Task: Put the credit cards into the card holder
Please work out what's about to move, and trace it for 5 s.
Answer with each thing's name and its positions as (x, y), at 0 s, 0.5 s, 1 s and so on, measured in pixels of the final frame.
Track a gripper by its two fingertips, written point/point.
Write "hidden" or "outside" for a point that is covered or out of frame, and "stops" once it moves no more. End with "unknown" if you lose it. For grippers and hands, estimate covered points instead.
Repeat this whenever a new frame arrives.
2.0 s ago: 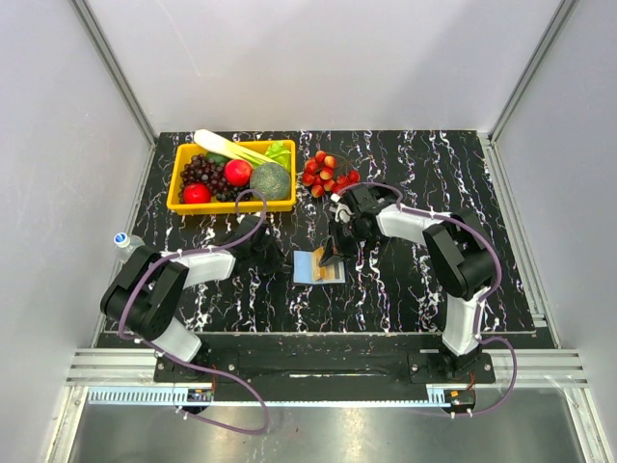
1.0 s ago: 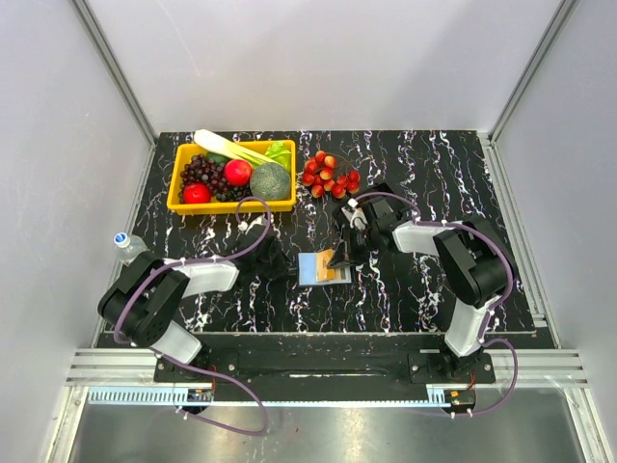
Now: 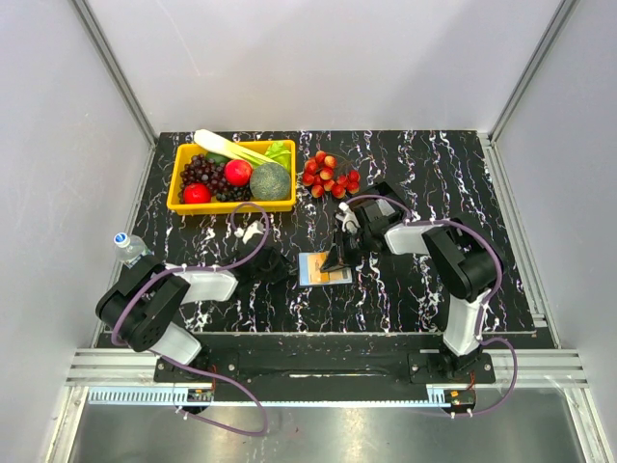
right gripper: (320, 269)/(324, 272) (317, 271)/(324, 273) (314, 272)/(325, 273) (319, 272)/(330, 273) (335, 269)/(345, 270) (340, 270)/(349, 271) (336, 268)/(347, 270) (329, 266)/(343, 269) (331, 259)/(345, 263) (335, 261)/(349, 266) (331, 264)/(347, 268)

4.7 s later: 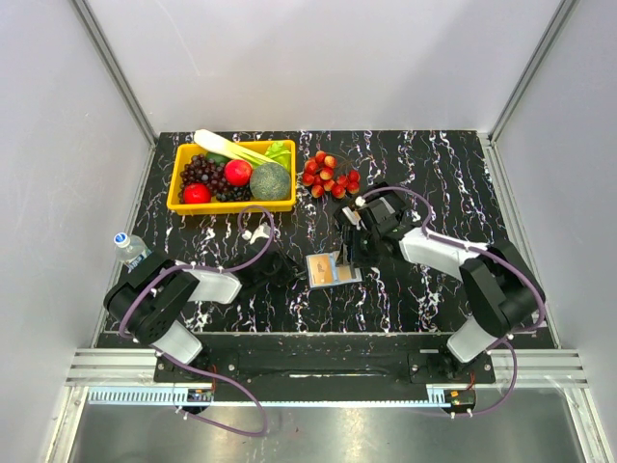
left gripper: (301, 278)/(306, 272) (302, 278)/(306, 272) (303, 278)/(307, 272) (303, 278)/(307, 272) (303, 278)/(308, 272) (299, 281)/(306, 271) (291, 283)/(296, 271) (288, 283)/(291, 272) (291, 280)/(294, 274) (305, 266)/(309, 262) (327, 256)/(334, 252)
right gripper: (336, 263)/(351, 269) (330, 264)/(347, 268) (337, 264)/(351, 266) (340, 265)/(353, 267) (339, 264)/(352, 268) (345, 258)/(356, 262) (349, 260)/(359, 263) (349, 263)/(360, 266) (347, 264)/(358, 267) (344, 263)/(356, 266) (353, 259)/(364, 265)

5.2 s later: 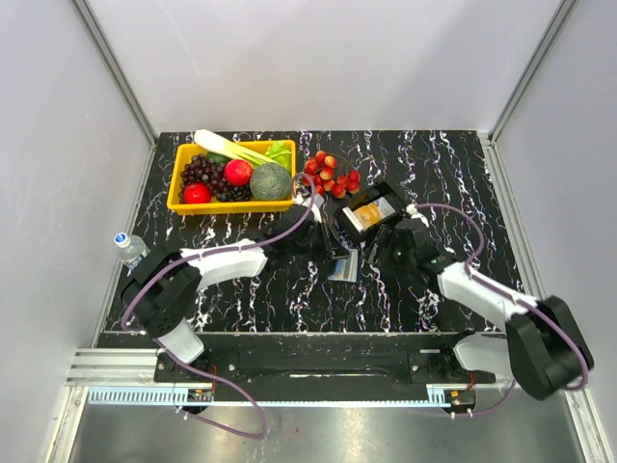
black card holder with blue sleeves: (342, 262) (344, 263) (345, 264) (346, 262) (349, 260) (349, 260) (349, 259) (350, 259) (351, 259) (353, 260) (359, 257)
left gripper: (336, 258)/(346, 255) (335, 265)/(348, 255) (333, 272)/(346, 258) (327, 274)/(333, 267) (331, 274)/(338, 268) (333, 272)/(341, 268) (333, 268)/(341, 264) (335, 266)/(343, 262) (337, 267)/(346, 261) (337, 267)/(346, 260) (335, 273)/(345, 266)
right gripper: (364, 257)/(372, 264) (368, 259)/(375, 267) (370, 260)/(377, 270) (372, 259)/(379, 269) (375, 259)/(383, 269) (370, 267)/(378, 274) (359, 266)/(371, 274) (355, 263)/(368, 271) (357, 267)/(369, 273) (359, 270)/(370, 275) (362, 262)/(373, 267)

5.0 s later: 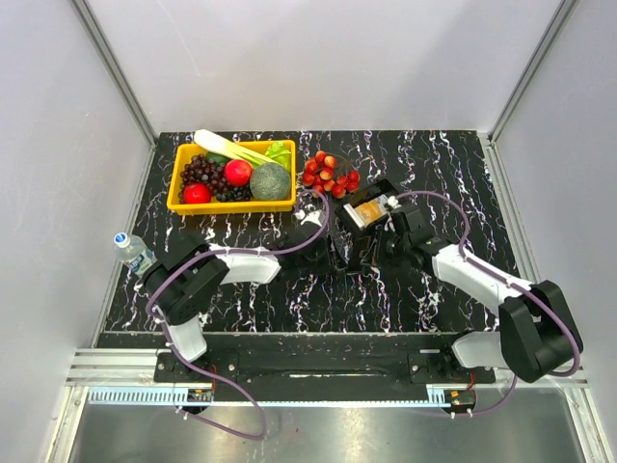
black card holder with blue sleeves: (360, 257) (360, 261) (340, 276) (331, 280) (330, 280) (329, 280) (322, 284) (319, 285) (320, 288) stops
left gripper: (335, 273)/(345, 266) (301, 273)/(310, 261) (265, 275)/(275, 263) (254, 280)/(264, 268) (263, 281)/(275, 271) (282, 287)/(295, 279) (297, 279)/(312, 270) (292, 279)/(302, 270) (290, 278)/(299, 268) stops
right gripper: (362, 261)/(373, 266) (355, 265)/(366, 269) (321, 285)/(333, 288) (306, 295)/(317, 293) (318, 289)/(330, 290) (332, 272)/(343, 273) (320, 280)/(333, 280) (317, 280)/(330, 281) (313, 278)/(328, 279) (309, 278)/(325, 278) (301, 289)/(316, 286)

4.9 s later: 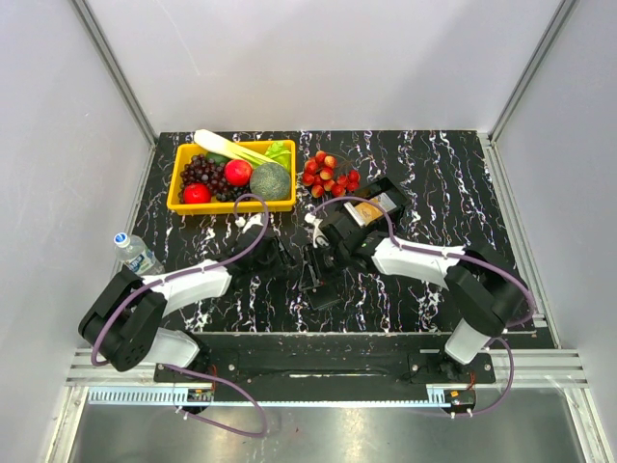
left gripper: (287, 275)/(296, 264) (286, 277)/(295, 266) (286, 278)/(294, 268) (288, 278)/(296, 269) (298, 275)/(308, 266) (307, 275)/(317, 269) (309, 277)/(318, 273) (311, 280)/(321, 276) stops
right gripper: (301, 288)/(316, 286) (303, 290)/(317, 287) (306, 288)/(318, 285) (314, 286)/(324, 285) (319, 286)/(329, 285) (321, 286)/(330, 285) (321, 286)/(331, 285) (323, 285)/(333, 285) (326, 285)/(336, 285) (328, 284)/(340, 285) (330, 285)/(342, 285)

